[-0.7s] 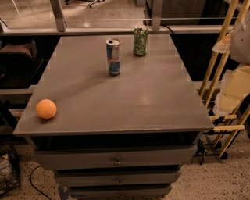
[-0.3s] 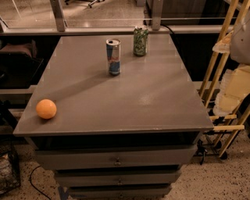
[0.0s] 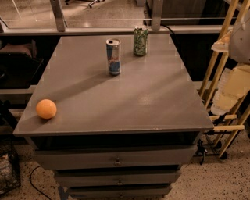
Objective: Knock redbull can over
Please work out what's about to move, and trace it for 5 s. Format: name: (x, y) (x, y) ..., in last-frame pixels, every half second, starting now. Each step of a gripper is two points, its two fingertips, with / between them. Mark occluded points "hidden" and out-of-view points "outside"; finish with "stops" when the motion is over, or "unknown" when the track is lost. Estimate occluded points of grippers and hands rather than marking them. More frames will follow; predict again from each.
robot gripper: (214, 112)/(212, 48) (184, 101)/(188, 47) (165, 94)/(171, 46) (152, 90)/(157, 46) (139, 85)/(144, 46) (128, 83)/(135, 45) (122, 82)/(130, 44) (118, 79)/(128, 45) (112, 76)/(122, 46) (106, 70)/(113, 49) (105, 63)/(110, 49)

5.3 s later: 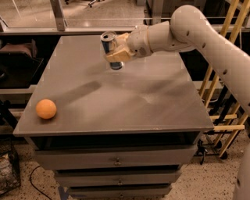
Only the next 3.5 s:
blue and silver Red Bull can: (112, 51) (117, 47) (122, 55) (122, 64) (122, 73) (120, 73) (119, 77) (119, 81)
robot gripper: (106, 58)/(110, 46) (113, 56)/(113, 46) (122, 65)/(118, 53) (123, 74)/(118, 61) (124, 83)/(118, 69) (121, 83)/(116, 69) (125, 87)/(111, 63) (130, 91)/(106, 58)

